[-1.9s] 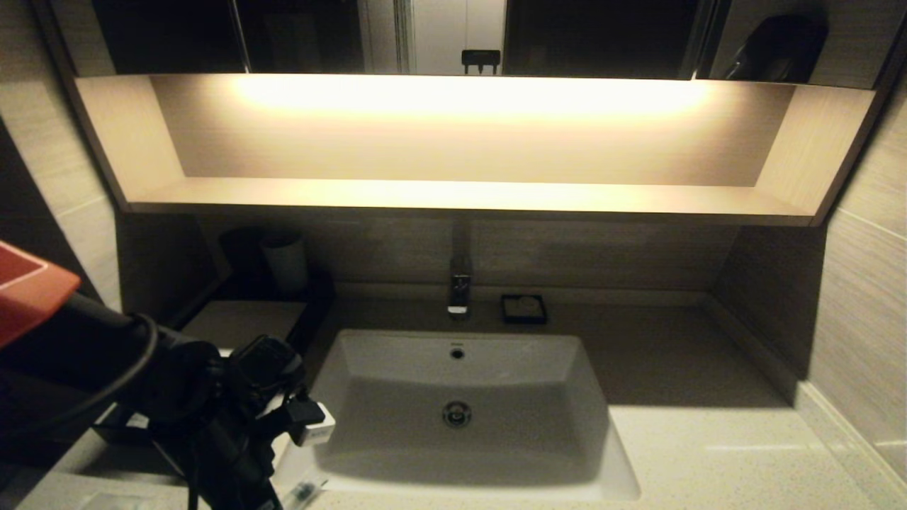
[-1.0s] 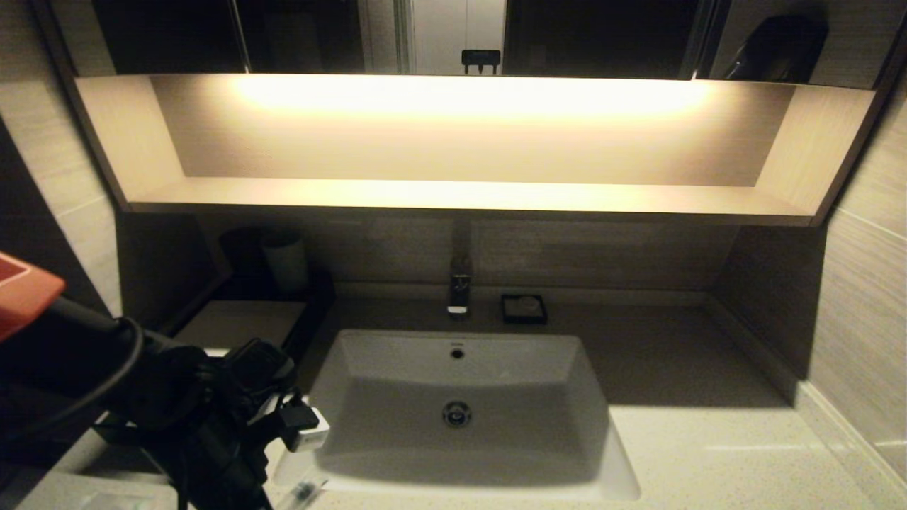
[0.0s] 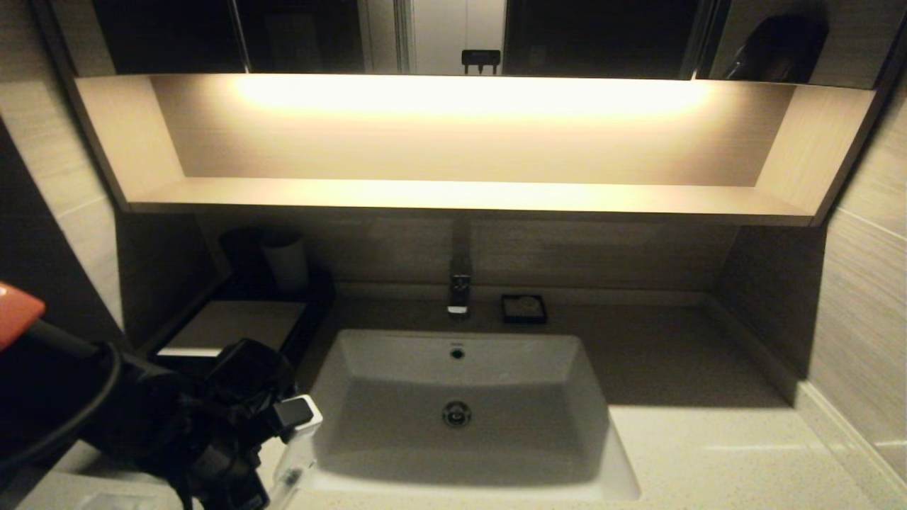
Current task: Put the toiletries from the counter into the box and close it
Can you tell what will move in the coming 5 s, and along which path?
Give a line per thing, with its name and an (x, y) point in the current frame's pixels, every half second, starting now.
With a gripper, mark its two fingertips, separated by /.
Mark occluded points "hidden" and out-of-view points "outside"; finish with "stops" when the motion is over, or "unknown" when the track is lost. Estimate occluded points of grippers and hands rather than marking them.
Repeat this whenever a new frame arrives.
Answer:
toothbrush in clear wrapper: (283, 492) (270, 489) stops
left gripper: (262, 509)/(232, 503) (255, 509)/(224, 507) (248, 509)/(217, 508) (241, 509)/(210, 509) (234, 509)/(203, 509) (228, 509)/(195, 509) (222, 509)/(189, 509) (220, 509)/(188, 509) (224, 509)/(192, 509) (228, 509)/(195, 509) (220, 509)/(187, 509)

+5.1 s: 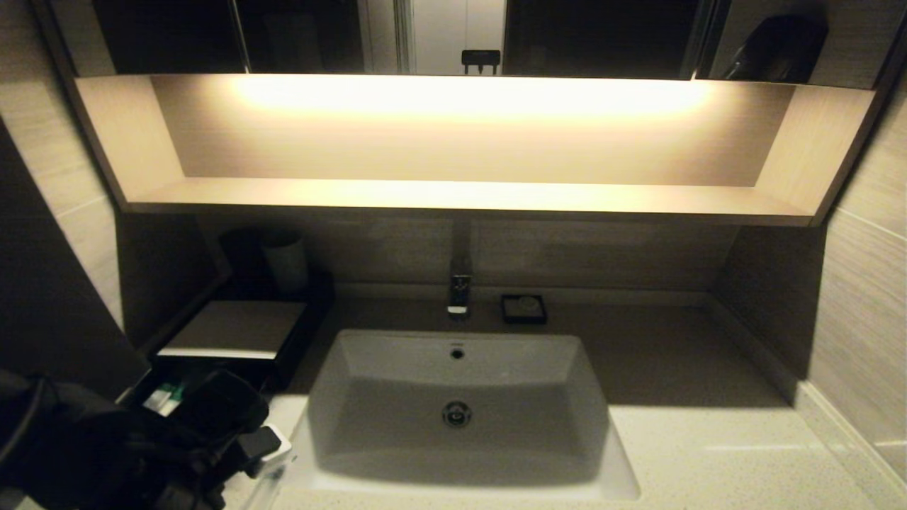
left gripper: (217, 509)/(184, 509) (204, 509)/(171, 509) (199, 509)/(167, 509) (218, 509)/(185, 509) (242, 509)/(209, 509) (255, 509)/(220, 504) (263, 509)/(222, 484) (277, 496)/(225, 455) (308, 492)/(240, 446) (308, 505)/(250, 463) (298, 509)/(242, 471)

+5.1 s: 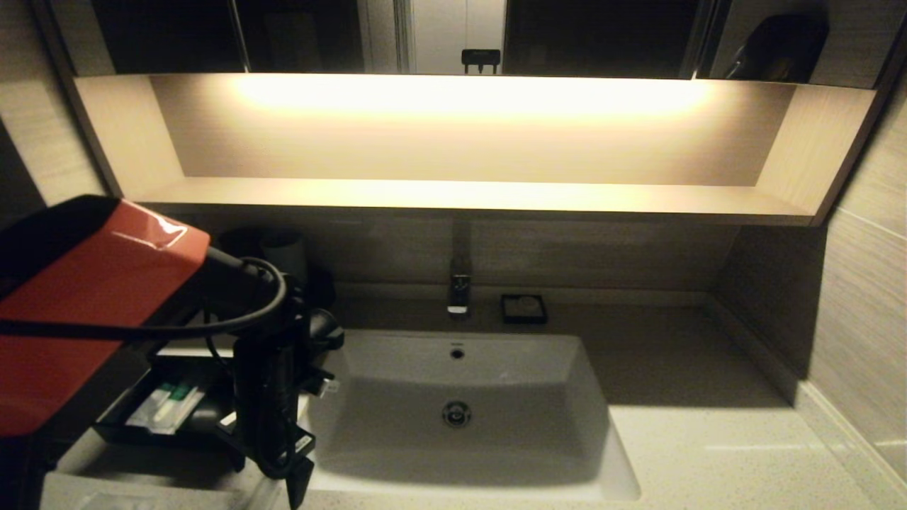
toothbrush in clear wrapper: (265, 489) (265, 489) (265, 489) (265, 489) (265, 489) (264, 489) (258, 487) (214, 465) (170, 443) (132, 422) (126, 410)
left gripper: (295, 509)/(238, 472) (295, 509)/(238, 475) (295, 509)/(238, 479) (296, 509)/(239, 481) (294, 509)/(240, 484) (282, 507)/(249, 490) (263, 497)/(254, 492) (226, 457)/(217, 452) (190, 416)/(180, 412) (157, 380)/(147, 376) (150, 369)/(140, 364)

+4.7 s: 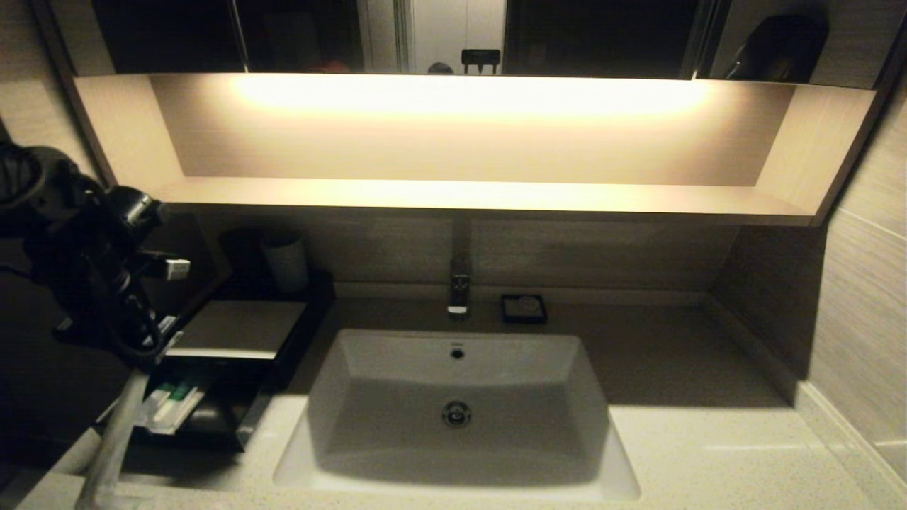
toothbrush in clear wrapper: (125, 417) (127, 405) (136, 411) (138, 417) (141, 423) stops
left gripper: (150, 371)/(140, 367) (151, 368)/(141, 363) (159, 377)/(149, 373) (173, 382)/(144, 377) (187, 386)/(138, 381) (184, 393)/(123, 382) (155, 406)/(102, 395) (130, 425)/(83, 410) (112, 445)/(70, 424) (112, 452)/(77, 428) (129, 456)/(93, 430)

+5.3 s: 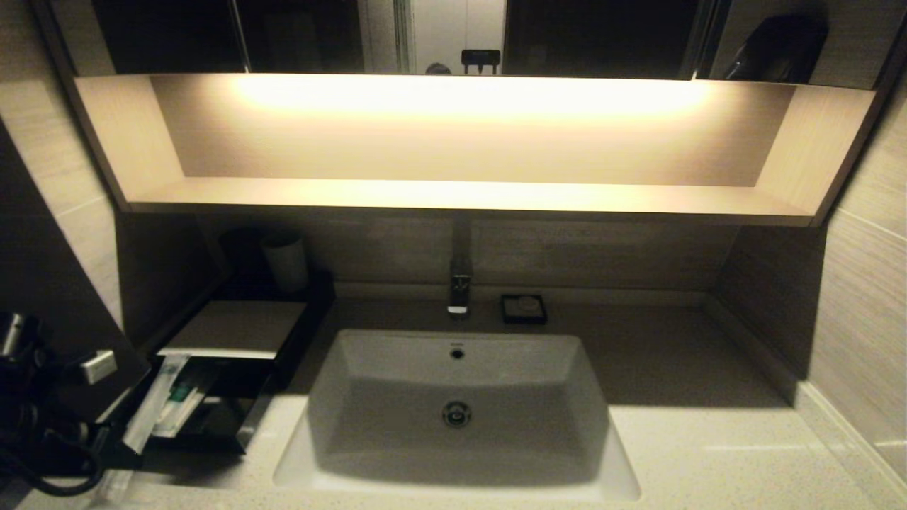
toothbrush in clear wrapper: (139, 429) (141, 428) (142, 428) (142, 428) (146, 424) (137, 411) (116, 397) (94, 428) (98, 436) (107, 431) (116, 424)
left gripper: (143, 465)/(103, 432) (157, 466)/(114, 432) (159, 466)/(122, 437) (148, 466)/(127, 448) (140, 466)/(129, 456) (127, 451)/(116, 441) (105, 441)/(95, 429) (61, 477)/(53, 462) (66, 489)/(57, 471) (77, 480)/(69, 463) (90, 469)/(82, 452)

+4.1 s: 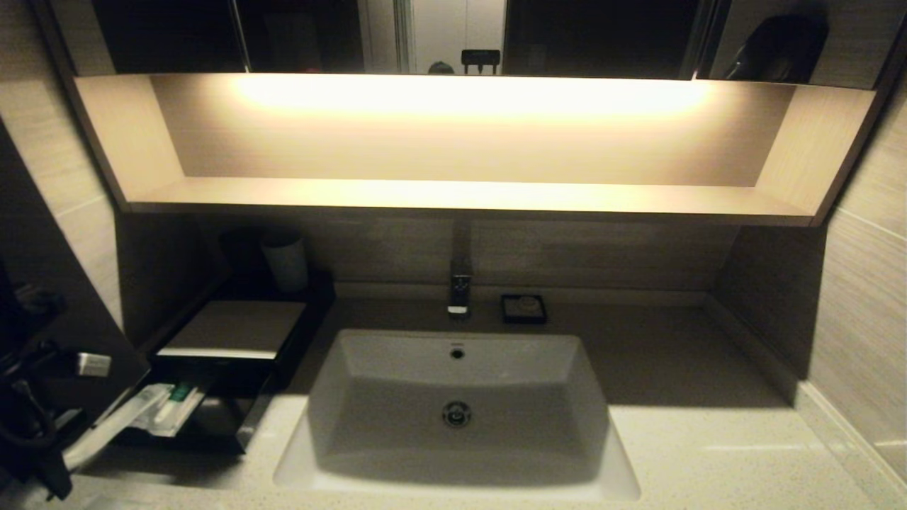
toothbrush in clear wrapper: (99, 436) (108, 430) (118, 423) (127, 416) (136, 411) (143, 409) (147, 407) (150, 406) stops
left gripper: (67, 490)/(58, 472) (79, 479)/(71, 461) (92, 467)/(84, 451) (104, 455)/(97, 440) (116, 445)/(109, 431) (128, 441)/(120, 426) (137, 437)/(125, 423) (143, 432)/(127, 419) (149, 427)/(128, 415) (153, 424)/(124, 410) (155, 422)/(115, 404)

